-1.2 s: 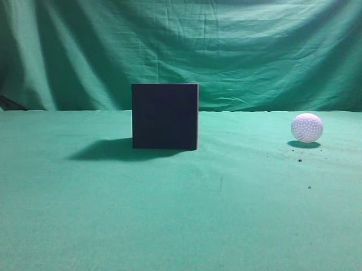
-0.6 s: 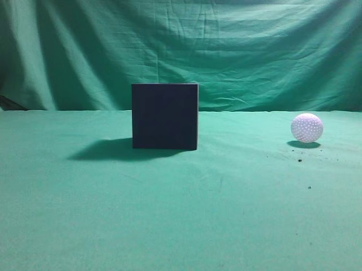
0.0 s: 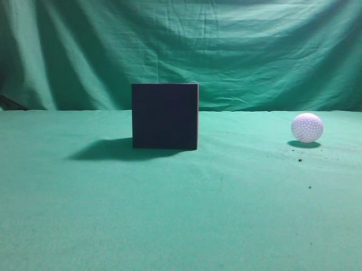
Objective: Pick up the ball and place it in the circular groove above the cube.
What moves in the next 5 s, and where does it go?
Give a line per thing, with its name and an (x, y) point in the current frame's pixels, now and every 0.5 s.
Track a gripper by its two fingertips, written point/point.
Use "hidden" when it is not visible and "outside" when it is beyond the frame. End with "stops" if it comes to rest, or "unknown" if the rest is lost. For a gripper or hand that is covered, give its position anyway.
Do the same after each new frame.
white dimpled ball: (307, 128) (307, 128) (307, 128) (307, 128) (307, 128) (283, 73) (184, 47) (173, 71) (169, 81) stops
robot's right gripper: outside outside outside (295, 102)/(330, 100) (282, 133)/(315, 130) (275, 99)/(294, 99) (164, 47)/(184, 49) (155, 79)/(177, 79) (161, 9)/(179, 12) outside outside

